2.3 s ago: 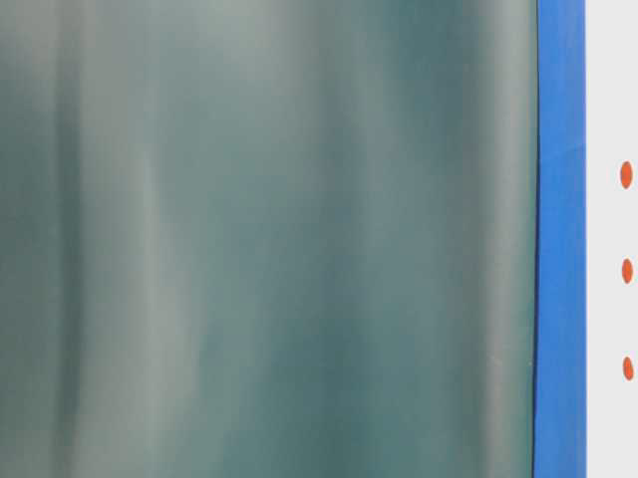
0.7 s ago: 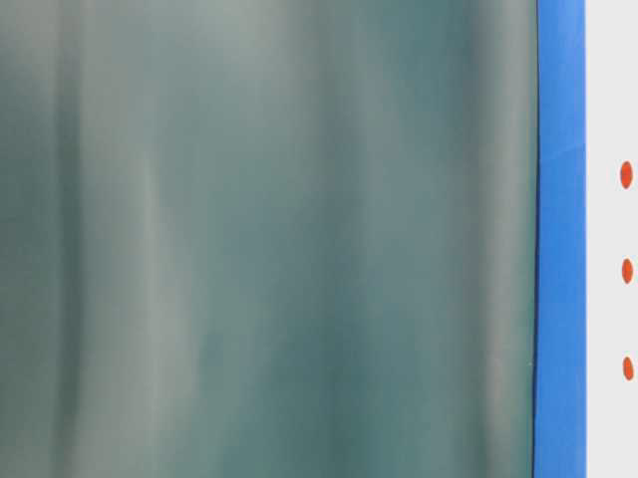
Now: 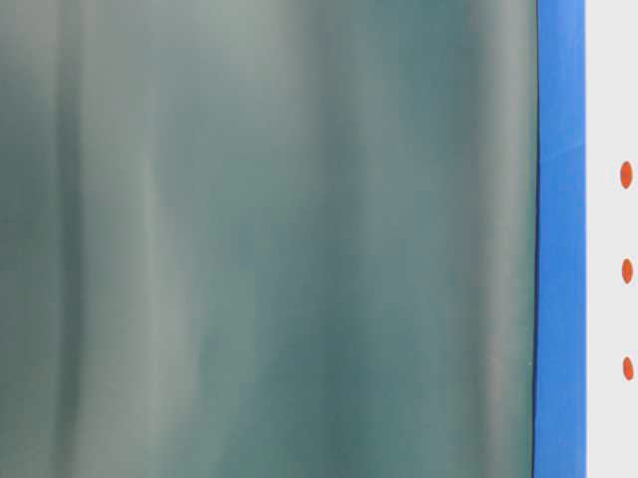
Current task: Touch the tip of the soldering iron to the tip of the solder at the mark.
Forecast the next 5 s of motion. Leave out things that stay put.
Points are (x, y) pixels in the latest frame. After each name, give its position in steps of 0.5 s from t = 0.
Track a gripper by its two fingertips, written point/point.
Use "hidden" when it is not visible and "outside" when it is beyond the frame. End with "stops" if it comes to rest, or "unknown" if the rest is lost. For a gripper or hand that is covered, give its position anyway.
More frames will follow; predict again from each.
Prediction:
red-handled soldering iron: hidden hidden hidden hidden hidden hidden (522, 76) (523, 78) (523, 78) (525, 78) (536, 113)
yellow solder wire: hidden hidden hidden hidden hidden hidden (554, 381) (554, 383) (609, 418) (627, 398) (634, 390)
left gripper: outside outside outside outside outside outside (541, 409)/(548, 425) (540, 411)/(547, 427) (592, 475)/(596, 476) outside outside
right gripper: outside outside outside outside outside outside (534, 17)/(540, 6) (536, 18)/(542, 7) (536, 18)/(542, 7) (538, 19)/(544, 8) (548, 66)/(552, 55)

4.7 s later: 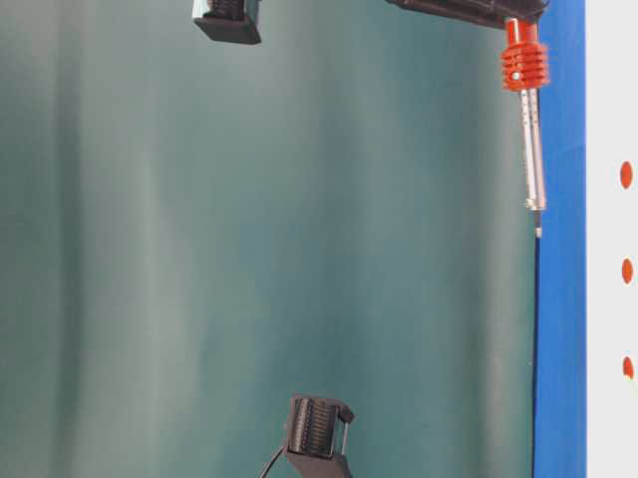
red-handled soldering iron: (525, 79) (542, 135) (575, 189) (580, 194) stops
yellow solder wire: (634, 390) (634, 390) (634, 390) (634, 390) (634, 389) (633, 385) (633, 386) (633, 386) (633, 388) (634, 396) (635, 405)
right gripper: (539, 19)/(545, 8) (554, 95)/(556, 84) (586, 161)/(589, 149) (591, 165)/(594, 153) (595, 168)/(598, 156) stops

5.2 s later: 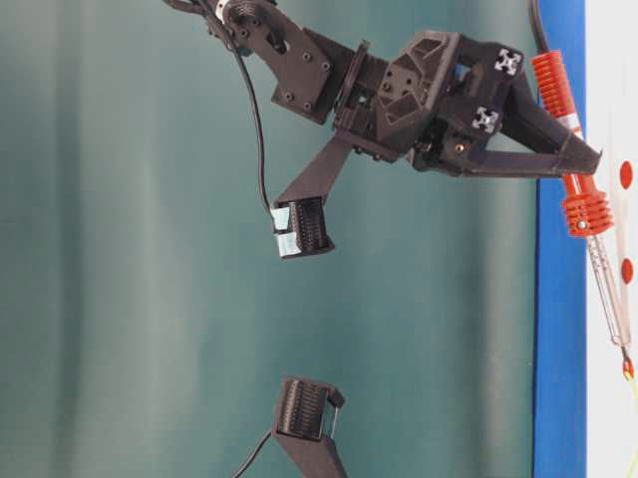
red-handled soldering iron: (583, 197) (568, 181) (553, 165) (539, 150) (534, 125) (529, 100) (533, 94) (542, 93) (560, 99) (578, 106) (589, 110)
yellow solder wire: (635, 408) (609, 422) (583, 436) (557, 450) (552, 428) (548, 405) (573, 388) (598, 377) stops
left gripper: outside outside outside outside outside (531, 432)/(533, 447) (568, 397)/(571, 412) (605, 362)/(609, 377) stops
right gripper: (595, 168)/(598, 156) (581, 152)/(583, 140) (566, 135)/(568, 123) (552, 119)/(554, 107) (545, 85)/(547, 73) (538, 51)/(541, 39) (541, 41)/(544, 29) (549, 41)/(553, 29) (568, 49)/(572, 37) (586, 58)/(590, 45) (597, 63)/(601, 50)

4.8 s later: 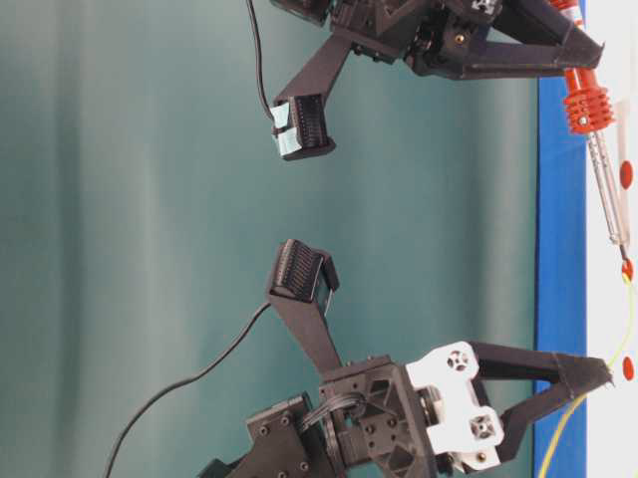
red-handled soldering iron: (589, 110) (589, 110) (589, 110) (589, 110) (589, 110) (573, 100) (547, 83) (530, 58) (537, 60) (542, 62) (542, 63)
yellow solder wire: (600, 378) (598, 374) (598, 374) (598, 374) (573, 391) (554, 403) (549, 404) (543, 400) (532, 372) (535, 324) (564, 315)
left gripper: (607, 363)/(611, 378) (604, 358)/(609, 374) (604, 358)/(609, 374) (604, 358)/(609, 374) (593, 361)/(597, 377) (571, 380)/(574, 395) (546, 407)/(550, 422) (531, 414)/(534, 429) (538, 361)/(541, 376) (577, 268)/(580, 283) (611, 253)/(615, 268)
right gripper: (597, 63)/(601, 50) (597, 63)/(601, 50) (597, 63)/(601, 50) (597, 63)/(601, 50) (597, 63)/(601, 50) (581, 49)/(584, 36) (554, 25)/(557, 14) outside outside outside outside

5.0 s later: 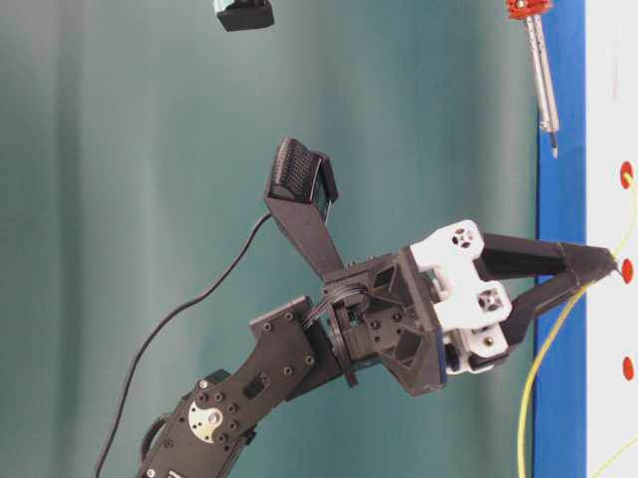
red-handled soldering iron: (539, 64) (586, 58) (596, 62) (596, 62) (597, 62) (597, 62) (597, 62) (597, 62) (597, 62) (597, 62) (566, 60)
yellow solder wire: (564, 315) (564, 315) (565, 316) (567, 318) (567, 318) (567, 318) (567, 318) (567, 318) (553, 327) (519, 350) (516, 357)
left gripper: (611, 253)/(615, 268) (611, 253)/(615, 268) (612, 254)/(616, 269) (613, 257)/(617, 272) (613, 257)/(617, 272) (613, 258)/(617, 273) (613, 258)/(617, 273) (613, 258)/(617, 272) (592, 273)/(596, 288) (541, 313)/(546, 328) (526, 334)/(532, 349)

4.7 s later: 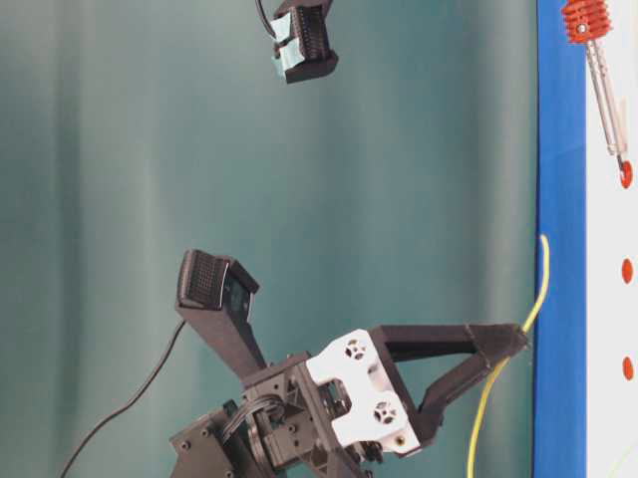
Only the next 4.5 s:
red-handled soldering iron: (597, 62) (546, 58) (496, 55) (455, 52) hidden hidden hidden hidden hidden hidden
yellow solder wire: (506, 358) (522, 356) (537, 354) (549, 353) hidden hidden hidden hidden hidden hidden
left gripper: (521, 329)/(526, 344) (530, 337)/(536, 353) (538, 346)/(545, 362) (544, 353)/(552, 369) outside outside outside outside outside outside

